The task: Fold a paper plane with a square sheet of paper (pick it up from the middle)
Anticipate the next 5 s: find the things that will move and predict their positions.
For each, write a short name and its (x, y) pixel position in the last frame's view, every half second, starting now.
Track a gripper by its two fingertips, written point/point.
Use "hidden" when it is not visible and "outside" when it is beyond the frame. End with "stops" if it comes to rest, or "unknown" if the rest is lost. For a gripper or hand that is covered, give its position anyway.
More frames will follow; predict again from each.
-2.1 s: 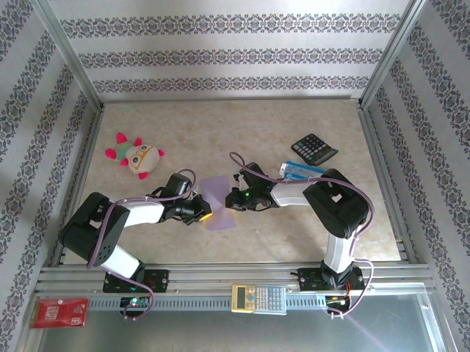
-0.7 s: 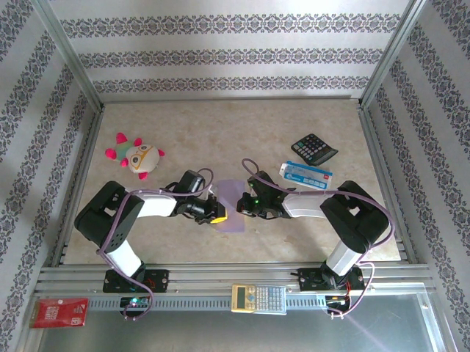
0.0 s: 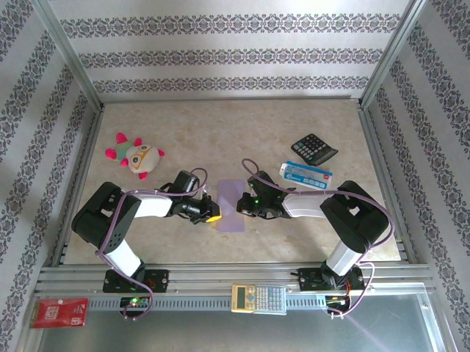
robot's right gripper: (239, 210)/(239, 210) (240, 211)/(243, 212) (237, 205)/(239, 206) (223, 200)/(223, 200) (221, 200)/(221, 200) (223, 193)/(223, 193) (235, 182)/(235, 182) (224, 195)/(224, 195) (220, 198)/(220, 198) (222, 195)/(222, 195) (224, 186)/(224, 186)

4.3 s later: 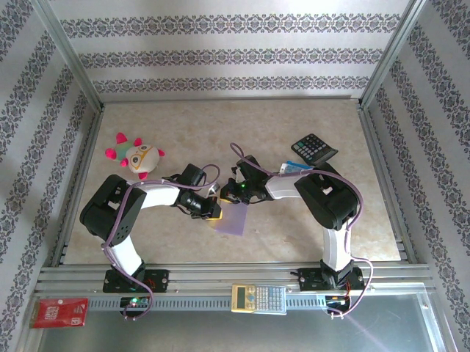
robot's left gripper: (220, 219)/(221, 219) (220, 219)/(221, 219) (220, 219)/(221, 219) (220, 219)/(221, 219) (221, 219)/(221, 219) (221, 219)/(221, 219) (222, 218)/(222, 218) (222, 218)/(222, 218) (222, 217)/(223, 217) (222, 217)/(223, 217) (218, 212)/(226, 209)
robot's right gripper: (221, 197)/(221, 197) (223, 189)/(223, 189) (226, 182)/(226, 182) (240, 168)/(240, 168) (224, 192)/(224, 192) (220, 198)/(220, 198) (222, 193)/(222, 194) (224, 187)/(225, 187) (225, 183)/(225, 183) (233, 168)/(234, 168) (240, 178)/(240, 178)

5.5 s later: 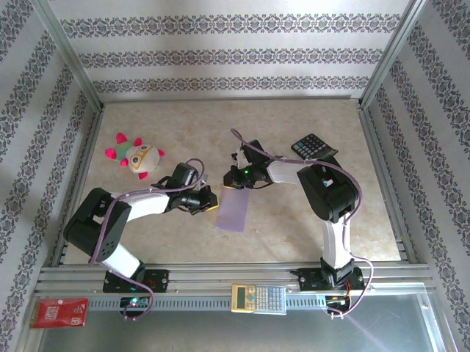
robot's left gripper: (218, 204)/(218, 204) (225, 198)/(225, 198) (225, 204)/(226, 204) (227, 217)/(227, 217) (228, 226)/(228, 225) (223, 229)/(224, 229) (224, 205)/(226, 205) (233, 208)/(233, 208) stops
robot's right gripper: (224, 185)/(224, 185) (226, 186)/(226, 186) (227, 186)/(227, 186) (227, 186)/(227, 186) (228, 186)/(228, 186) (228, 186)/(228, 186) (239, 176)/(242, 177) (256, 207)/(267, 208) (244, 221)/(254, 223) (241, 221)/(252, 222) (237, 219)/(248, 220)

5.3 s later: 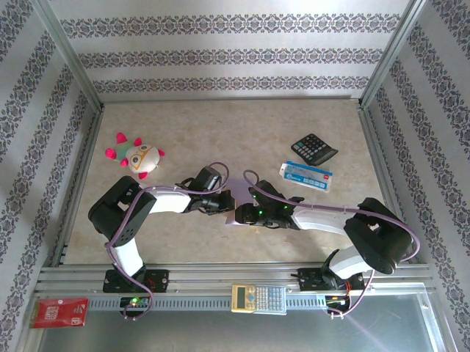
purple sheet of paper: (239, 202) (240, 202) (240, 203) (241, 203) (241, 203) (241, 203) (241, 204) (241, 204) (241, 205) (242, 208) (245, 212)
robot's left gripper: (234, 208)/(235, 208) (235, 208)/(235, 208) (235, 208)/(235, 208) (235, 208)/(235, 208) (235, 208)/(235, 208) (235, 208)/(235, 208) (229, 207)/(235, 207) (237, 214)/(248, 223) (243, 215)/(249, 222) (248, 218)/(249, 219) (250, 225)/(251, 225)
robot's right gripper: (237, 217)/(248, 218) (238, 216)/(248, 217) (239, 213)/(250, 214) (243, 208)/(253, 209) (245, 203)/(253, 205) (250, 203)/(251, 203) (250, 205)/(251, 205) (249, 204)/(249, 204) (249, 204)/(249, 204) (249, 203)/(251, 205) (255, 194)/(258, 197)

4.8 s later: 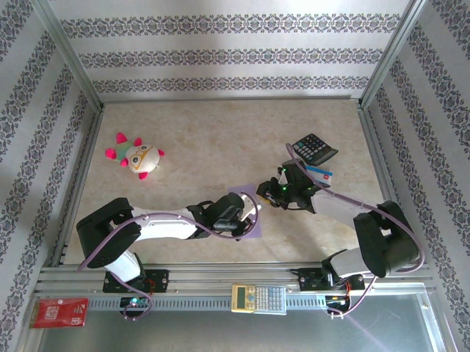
robot's left gripper: (252, 224)/(253, 224) (249, 225)/(249, 225) (245, 219)/(245, 219) (242, 217)/(242, 218) (240, 216)/(240, 216) (239, 218)/(239, 218) stops
robot's right gripper: (256, 194)/(260, 197) (249, 194)/(250, 195) (249, 199)/(250, 199) stops

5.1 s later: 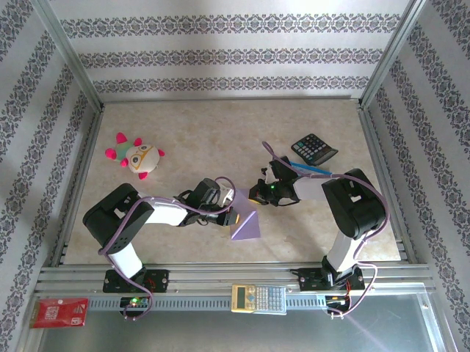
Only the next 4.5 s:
robot's right gripper: (249, 199)/(249, 199) (249, 199)/(249, 199) (249, 199)/(249, 199) (249, 199)/(249, 199) (248, 199)/(249, 199) (247, 198)/(249, 199) (252, 192)/(255, 194) (243, 220)/(243, 220) (233, 228)/(233, 228) (232, 231)/(232, 231)

